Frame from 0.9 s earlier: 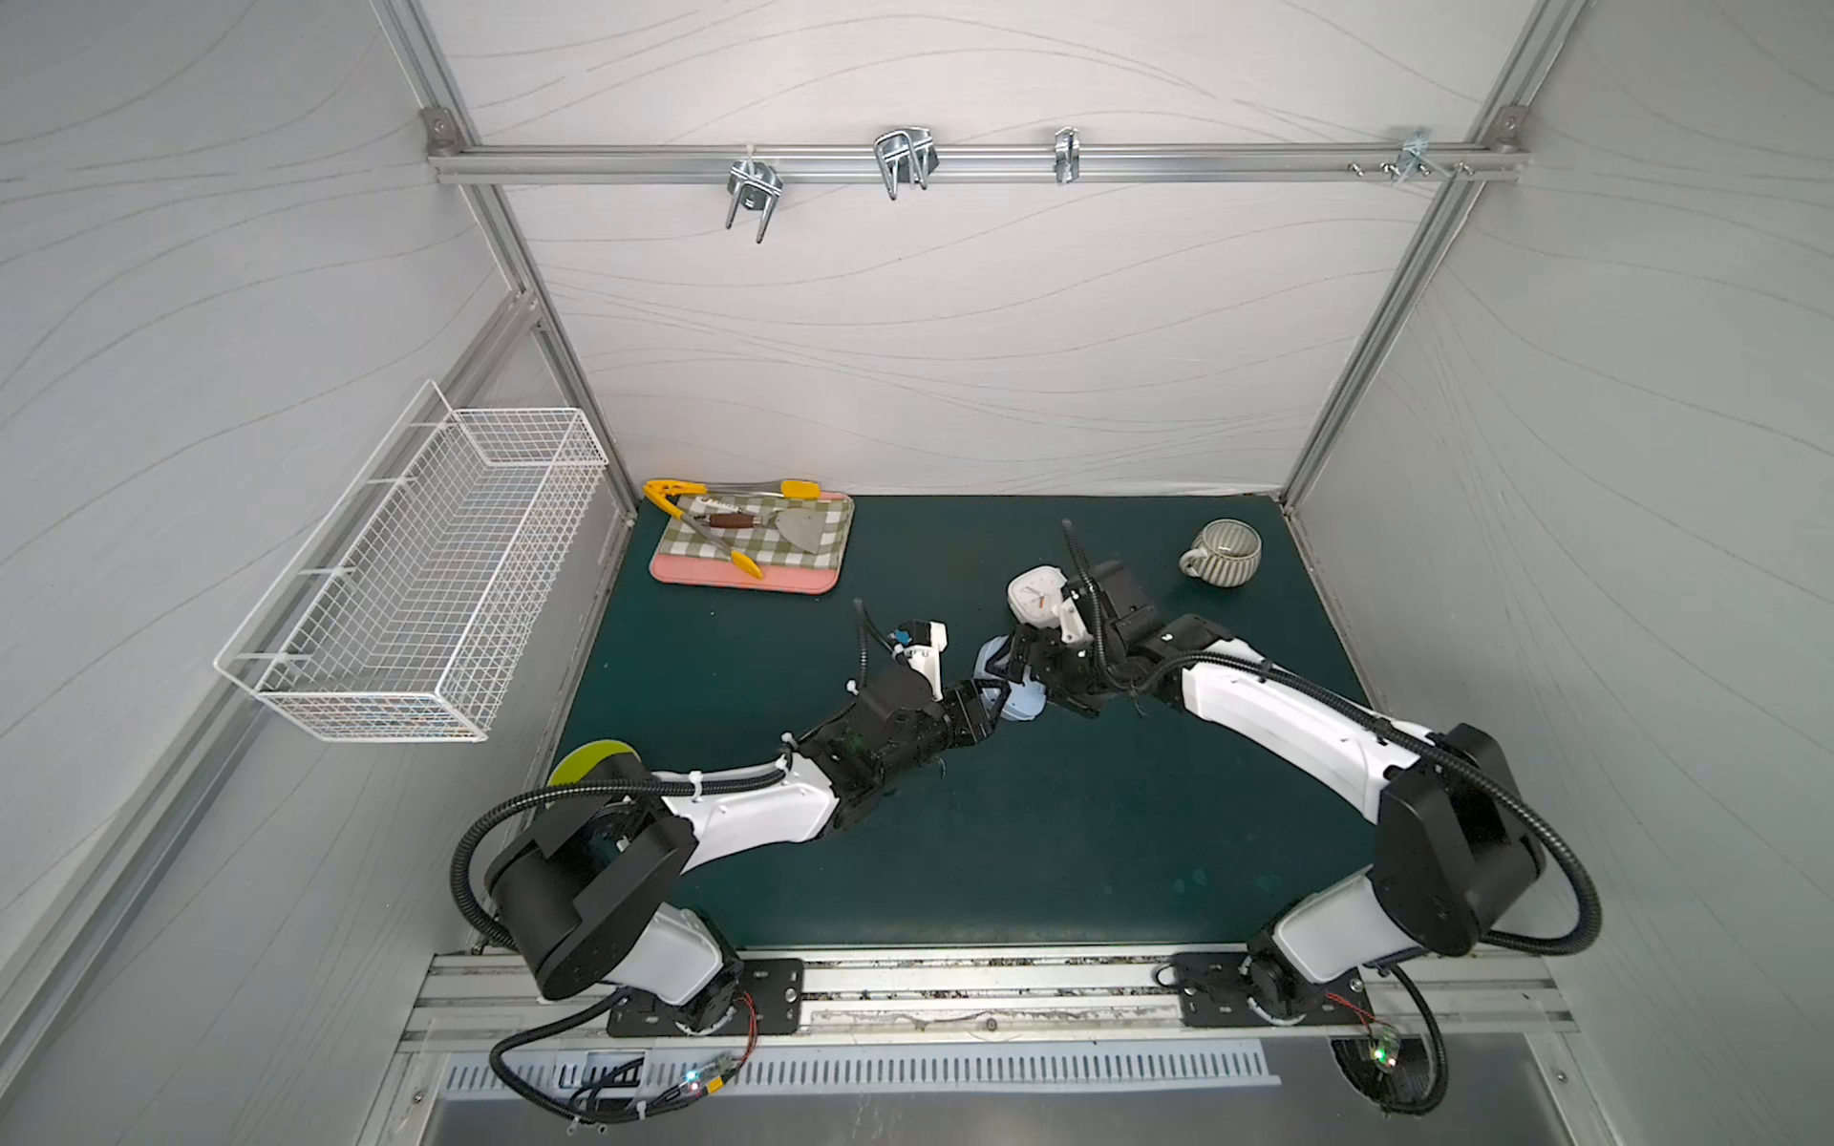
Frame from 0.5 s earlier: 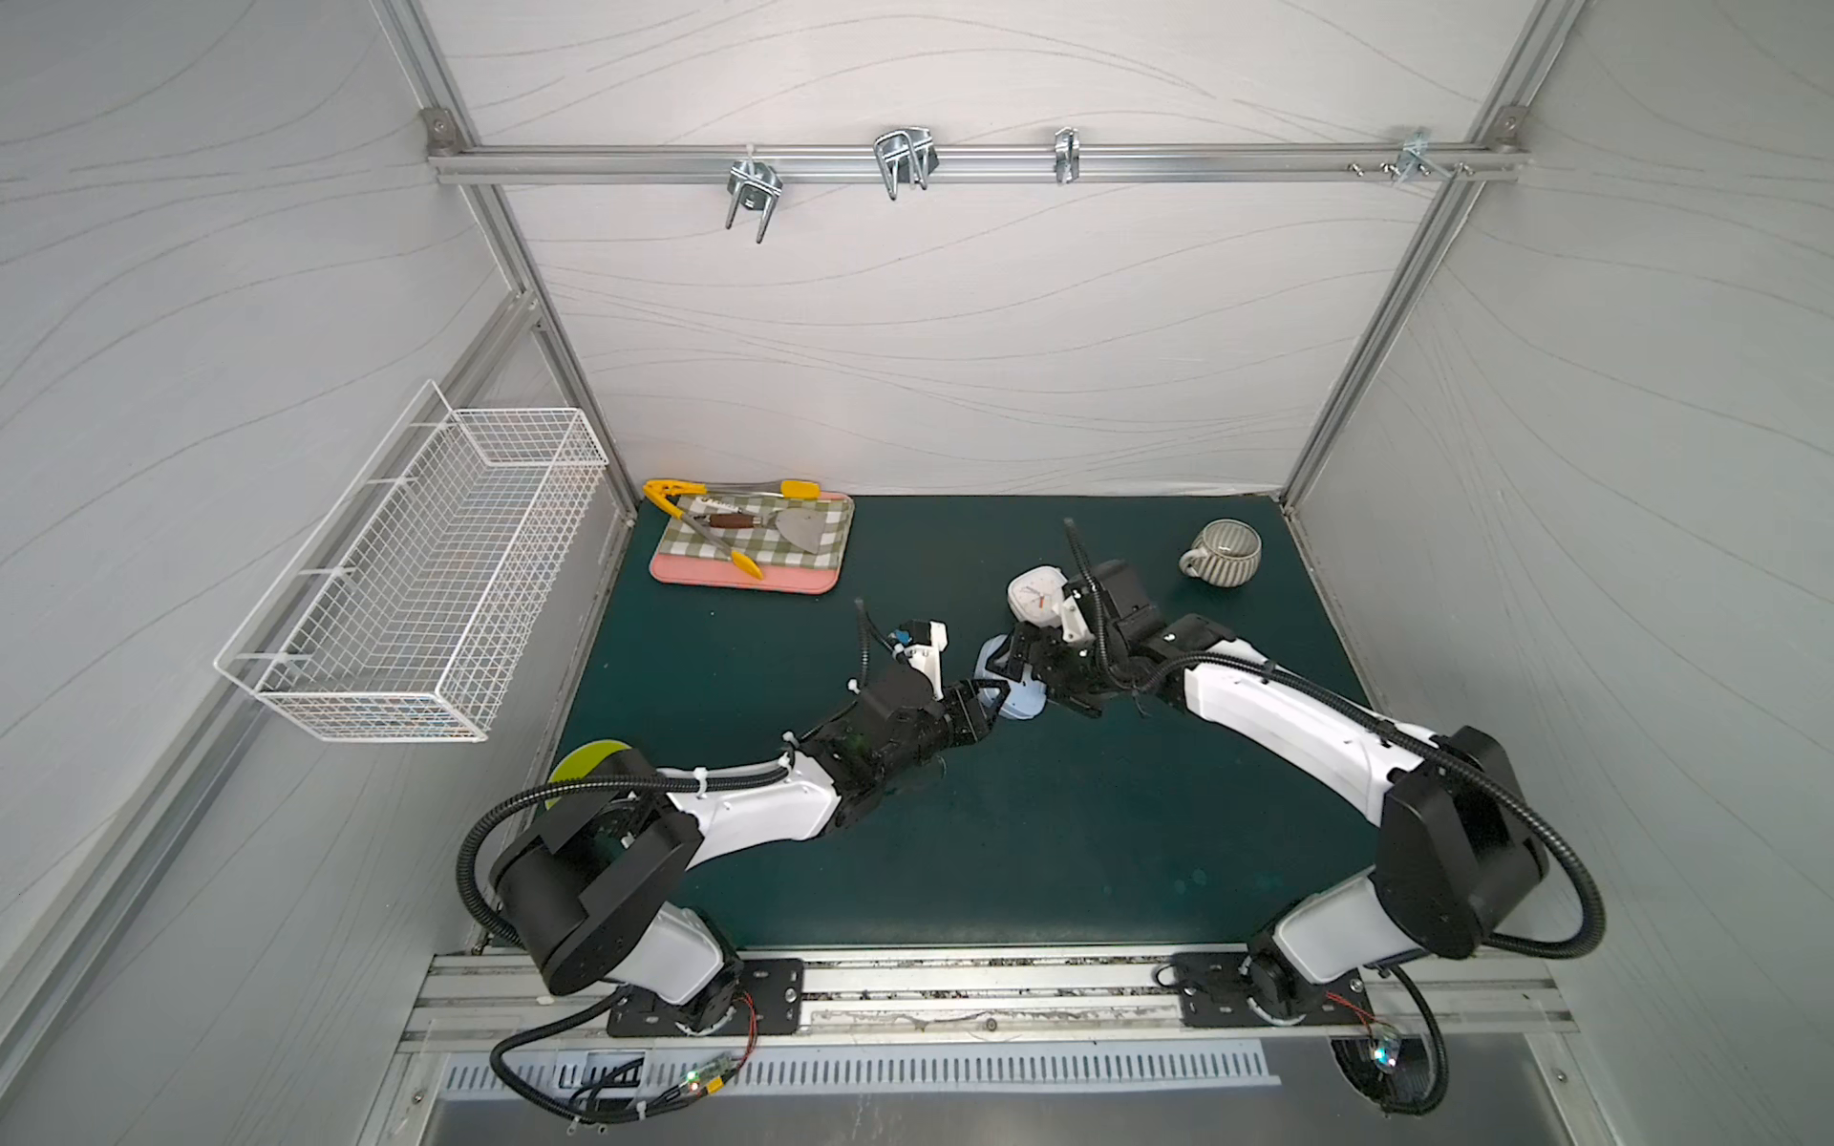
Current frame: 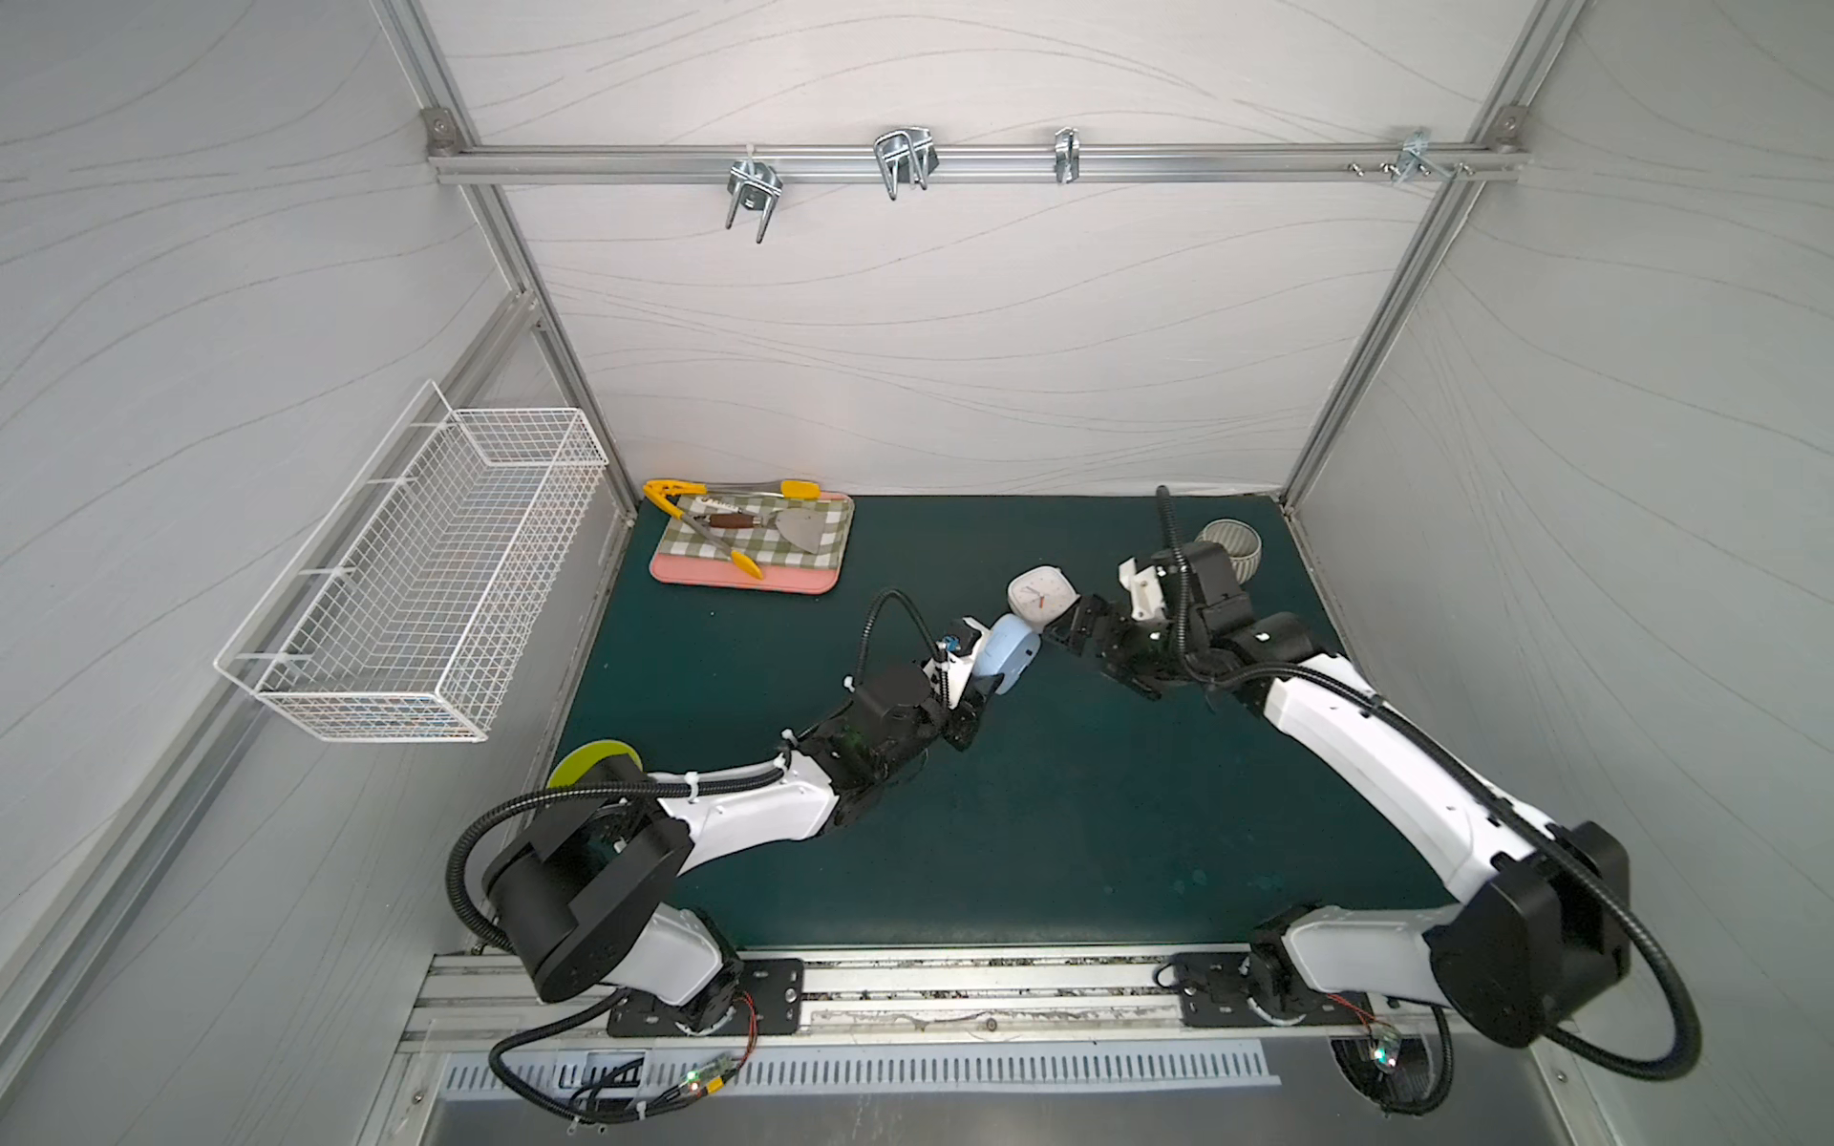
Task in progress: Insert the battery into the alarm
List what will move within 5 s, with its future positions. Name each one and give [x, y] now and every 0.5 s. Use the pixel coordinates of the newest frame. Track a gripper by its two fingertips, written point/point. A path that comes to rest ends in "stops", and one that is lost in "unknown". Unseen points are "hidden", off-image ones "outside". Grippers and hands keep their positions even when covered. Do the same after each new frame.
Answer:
light blue alarm clock: [1006, 653] [1029, 648] [1053, 643] [1058, 649] [1060, 658] [1045, 677] [1036, 691] stops
left gripper: [991, 688]/[974, 665] [1012, 669]/[995, 654] [1033, 651]/[1016, 644] [1020, 688]/[995, 657] [998, 739]/[964, 677] [968, 727]/[938, 705] [901, 679]/[884, 697] [821, 657]/[807, 661] [788, 659]/[775, 652] stops
right gripper: [1049, 627]/[1063, 645] [1055, 630]/[1074, 658] [1062, 633]/[1084, 671] [1061, 643]/[1086, 678] [1059, 654]/[1086, 685] [1037, 674]/[1067, 707] [1045, 690]/[1085, 729] [1129, 656]/[1141, 692] [1169, 640]/[1160, 673] [1160, 653]/[1154, 687] [1158, 650]/[1152, 685]

